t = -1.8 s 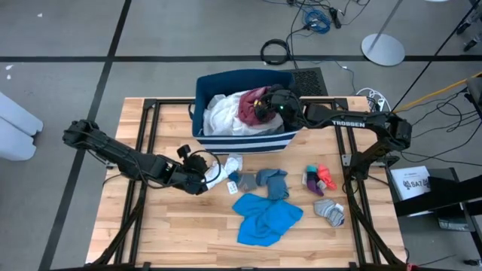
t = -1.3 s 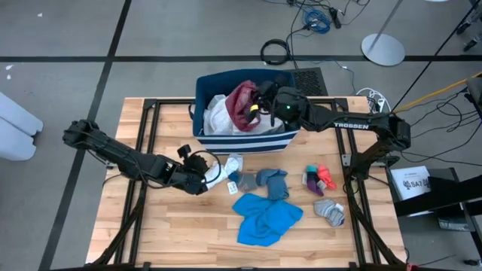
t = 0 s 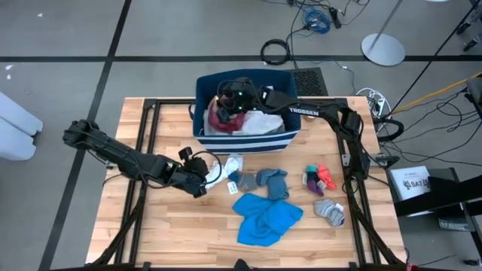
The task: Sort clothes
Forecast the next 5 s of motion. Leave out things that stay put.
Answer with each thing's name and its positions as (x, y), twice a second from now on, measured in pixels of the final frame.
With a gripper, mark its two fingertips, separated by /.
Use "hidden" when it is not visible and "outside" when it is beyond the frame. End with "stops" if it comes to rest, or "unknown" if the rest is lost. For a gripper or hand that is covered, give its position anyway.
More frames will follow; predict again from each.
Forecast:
bright blue garment: (266, 219) (266, 219) (266, 219) (266, 219) (266, 219) (266, 219) (266, 219) (266, 219) (261, 216) (249, 210) (238, 203)
robot's left gripper: (207, 166)/(209, 172) (207, 166)/(209, 172) (207, 166)/(209, 172) (206, 171)/(209, 177) (209, 176)/(211, 182) (218, 178)/(220, 184) (219, 178)/(220, 185) (219, 178)/(220, 185) (219, 178)/(220, 185) (227, 187)/(227, 194) (228, 190)/(228, 198)
robot's right gripper: (216, 105)/(217, 105) (217, 102)/(223, 96) (229, 96)/(235, 88) (252, 138)/(255, 128) (284, 200)/(286, 188) (289, 222)/(294, 213) (284, 223)/(289, 215) (286, 224)/(291, 217) (284, 221)/(285, 219) (246, 207)/(246, 207) (238, 187)/(238, 187)

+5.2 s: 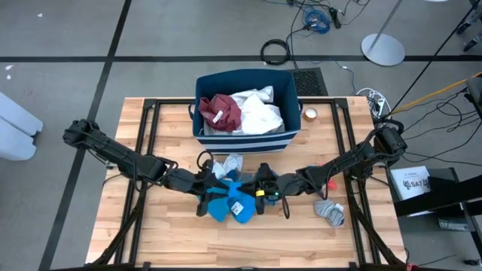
robot's left gripper: (228, 188)/(228, 196) (228, 185)/(228, 192) (228, 185)/(228, 192) (228, 187)/(227, 188) stops
robot's right gripper: (237, 187)/(237, 187) (235, 183)/(235, 183) (235, 182)/(235, 182) (235, 183)/(235, 183) (238, 187)/(240, 178) (259, 204)/(263, 197) (258, 216)/(263, 211) (250, 214)/(254, 208) (252, 204)/(255, 201) (242, 208)/(242, 208) (235, 195)/(235, 195)

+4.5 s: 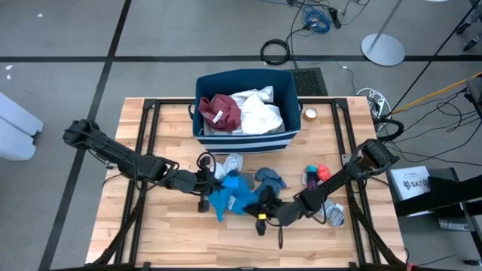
bright blue garment: (233, 196) (230, 195) (228, 193) (228, 192) (229, 189) (229, 187) (230, 187) (230, 187) (229, 185) (230, 180) (249, 160)
robot's left gripper: (227, 186)/(227, 187) (229, 187)/(229, 188) (233, 183)/(233, 184) (233, 182)/(233, 183) (233, 182)/(233, 182) (234, 182)/(234, 183) (234, 181)/(234, 182) (233, 177)/(234, 184) (218, 171)/(219, 178) (208, 168)/(210, 175) (208, 167)/(210, 174)
robot's right gripper: (242, 208)/(242, 208) (235, 195)/(235, 195) (232, 187)/(232, 187) (232, 186)/(232, 185) (230, 187)/(231, 182) (229, 185)/(231, 179) (230, 182)/(230, 179) (230, 181)/(230, 181) (230, 180)/(230, 180) (236, 174)/(236, 174) (259, 151)/(259, 151)

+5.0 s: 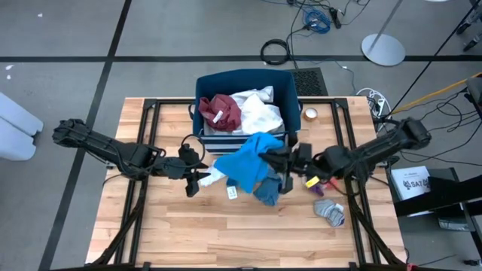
bright blue garment: (249, 160) (264, 118) (262, 111) (260, 105) (259, 105) (261, 104) (263, 101) (261, 104) (259, 108) stops
robot's right gripper: (259, 151)/(259, 151) (277, 106)/(277, 106) (274, 81)/(274, 81) (263, 97)/(263, 97) (261, 101)/(261, 101) (265, 98)/(269, 94) (271, 94)/(277, 87) (256, 106)/(261, 100) (246, 126)/(250, 121) (243, 118)/(247, 113) (250, 99)/(254, 94)

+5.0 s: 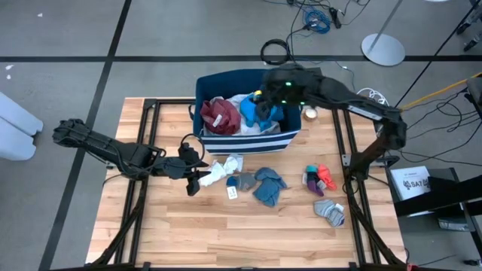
white socks: (221, 170) (221, 170) (221, 170) (223, 170) (224, 170) (225, 171) (226, 179) (231, 186) (239, 190) (244, 192) (247, 197)
gray and teal tagged socks: (242, 182) (242, 182) (242, 182) (242, 182) (242, 182) (242, 183) (242, 188) (243, 194) stops
robot's left gripper: (209, 165)/(211, 172) (209, 165)/(211, 172) (209, 166)/(211, 173) (213, 172)/(215, 178) (212, 171)/(214, 177) (215, 179)/(216, 184) (210, 187)/(210, 188) (226, 193)/(226, 193) (231, 192)/(231, 193) (237, 194)/(237, 195) (243, 199)/(243, 201)
robot's right gripper: (250, 99)/(254, 94) (270, 137)/(273, 130) (274, 217)/(273, 208) (265, 216)/(264, 208) (265, 214)/(263, 205) (265, 213)/(264, 205) (265, 213)/(264, 205) (258, 209)/(257, 200) (248, 202)/(248, 193) stops

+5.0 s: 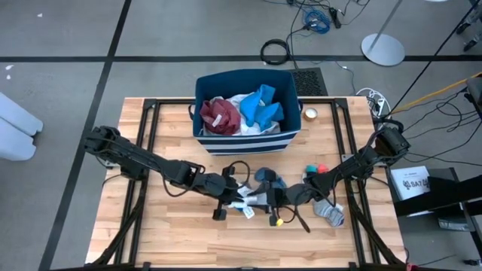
white socks: (247, 197) (246, 196) (252, 189) (257, 140) (255, 112) (254, 120) stops
robot's left gripper: (243, 199)/(243, 201) (246, 199)/(246, 201) (240, 181)/(239, 189) (235, 178)/(235, 187) stops
robot's right gripper: (247, 204)/(247, 195) (247, 201)/(247, 193) (251, 196)/(251, 196) (275, 124)/(275, 124) (249, 97)/(250, 95) (255, 108)/(260, 101) (252, 126)/(255, 118) (261, 178)/(260, 168) (269, 207)/(267, 198) (266, 194)/(265, 186) (267, 195)/(266, 187)

